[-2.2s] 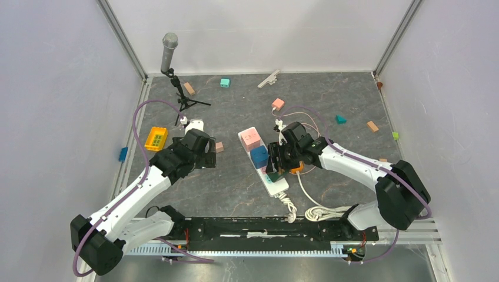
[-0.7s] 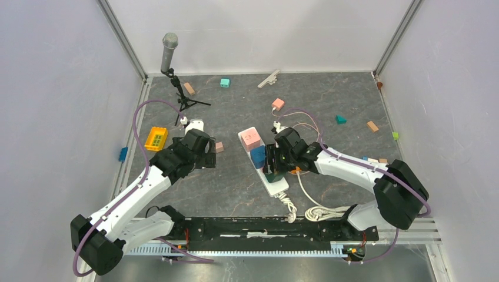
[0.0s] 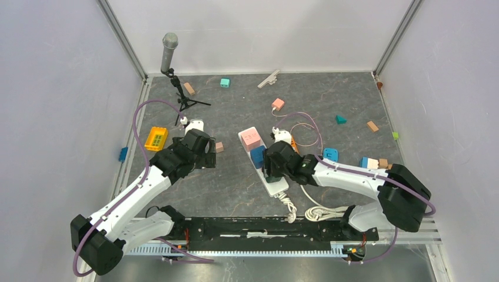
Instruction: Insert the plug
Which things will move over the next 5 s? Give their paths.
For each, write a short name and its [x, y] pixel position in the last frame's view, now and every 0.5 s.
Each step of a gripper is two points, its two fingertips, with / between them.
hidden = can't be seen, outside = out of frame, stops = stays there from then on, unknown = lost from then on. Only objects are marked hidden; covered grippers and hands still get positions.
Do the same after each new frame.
white power strip: [263, 162] [263, 162] [266, 165] [265, 167] [264, 168] [265, 168] [264, 168] [263, 168] [261, 168] [258, 168] [253, 167]
dark green cube plug: [272, 174] [271, 174] [272, 178] [270, 179] [269, 180] [271, 181] [268, 181] [261, 181] [257, 182] [253, 182] [245, 181]
robot's left gripper: [187, 158]/[210, 158] [187, 158]/[210, 158] [187, 158]/[210, 158] [187, 157]/[210, 156] [190, 156]/[213, 155] [211, 163]/[231, 162] [226, 167]/[243, 163] [230, 170]/[246, 167] [239, 183]/[253, 180] [246, 185]/[259, 184] [234, 164]/[253, 163]
robot's right gripper: [264, 170]/[278, 167] [262, 169]/[276, 166] [264, 177]/[277, 173] [260, 178]/[273, 172] [262, 185]/[278, 176] [265, 188]/[284, 180] [262, 193]/[279, 186] [248, 197]/[262, 190] [264, 181]/[279, 175] [276, 175]/[292, 169] [264, 180]/[278, 176]

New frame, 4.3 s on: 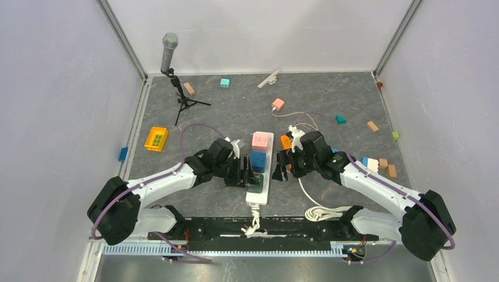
white power strip: [260, 168] [255, 167] [250, 166] stops
dark green cube plug: [255, 183] [248, 181] [241, 180] [236, 178] stops
light blue plug: [331, 156] hidden hidden hidden hidden hidden [331, 156] [331, 156] [327, 150] [324, 148] [319, 153]
orange power strip: [292, 154] [292, 154] [292, 154] [289, 156] [283, 161] [277, 165] stops
robot's left gripper: [245, 185]/[258, 184] [236, 173]/[254, 173] [230, 164]/[249, 163] [231, 160]/[251, 159] [234, 158]/[253, 157] stops
robot's right gripper: [273, 176]/[290, 171] [269, 180]/[284, 175] [250, 172]/[260, 168] [274, 156]/[293, 148] [282, 168]/[299, 162] [271, 175]/[287, 169] [306, 152]/[327, 152] [324, 153]/[342, 157] [324, 154]/[338, 157] [330, 144]/[330, 144] [323, 150]/[323, 150]

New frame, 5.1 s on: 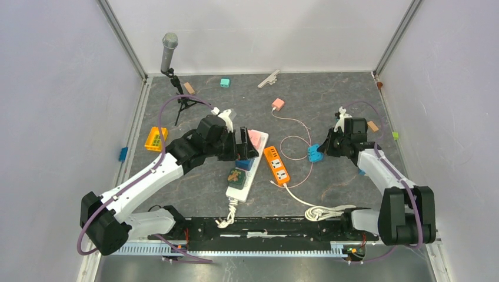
light blue plug: [316, 153] [292, 150] [278, 148] [276, 149] [273, 146] [271, 144] [270, 143] [270, 143] [268, 146] [263, 164] [260, 174]
robot's left gripper: [240, 155]/[258, 154] [258, 151]/[273, 148] [271, 149]/[279, 147] [272, 153]/[272, 153] [269, 147]/[269, 147] [267, 146]/[267, 146] [256, 145]/[263, 152] [266, 151]/[267, 153] [263, 150]/[265, 153] [252, 147]/[259, 162] [257, 171]/[260, 177]
robot's right gripper: [320, 150]/[320, 150] [290, 141]/[290, 141] [282, 141]/[282, 141] [277, 141]/[281, 140] [273, 146]/[278, 143] [273, 145]/[273, 144] [273, 142]/[273, 142] [273, 145]/[273, 144] [273, 145]/[273, 144] [266, 156]/[266, 155] [261, 172]/[261, 171]

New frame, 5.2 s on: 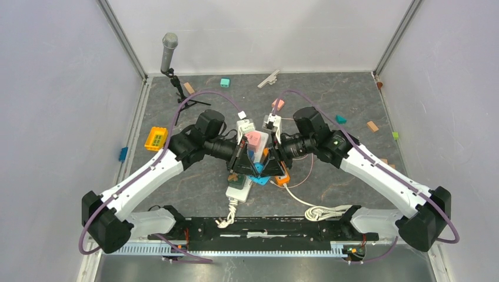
light blue plug: [260, 174] [247, 152] [247, 145] [247, 147] [250, 155] [253, 162] [255, 164] [255, 164] [253, 162] [252, 158] [254, 158]
robot's left gripper: [258, 173]/[258, 174] [244, 152]/[245, 152] [246, 146]/[246, 147] [247, 147]/[249, 152] [243, 150]/[253, 163] [250, 167]/[255, 177] [255, 168]/[259, 173] [259, 172]/[260, 174] [256, 166]/[258, 168] stops
robot's right gripper: [260, 174]/[263, 164] [259, 160]/[266, 148] [257, 153]/[255, 145] [254, 148]/[254, 148] [255, 153]/[255, 151] [258, 165]/[258, 163] [258, 164]/[258, 163] [259, 166]/[259, 165] [257, 167]/[258, 157] [259, 173]/[259, 160] [259, 168]/[258, 166]

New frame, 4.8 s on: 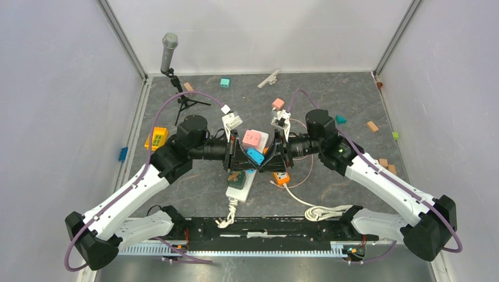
light blue plug: [254, 158] [254, 157] [242, 152] [238, 145] [245, 138] stops
robot's left gripper: [258, 164]/[259, 166] [257, 163]/[258, 165] [244, 157]/[246, 159] [237, 149]/[241, 150] [247, 138]/[250, 139] [250, 133]/[253, 134] [247, 134]/[250, 135] [248, 134]/[251, 135] stops
robot's right gripper: [259, 169]/[259, 164] [259, 168]/[258, 165] [260, 172]/[266, 154] [277, 167]/[291, 157] [285, 171]/[300, 163] stops

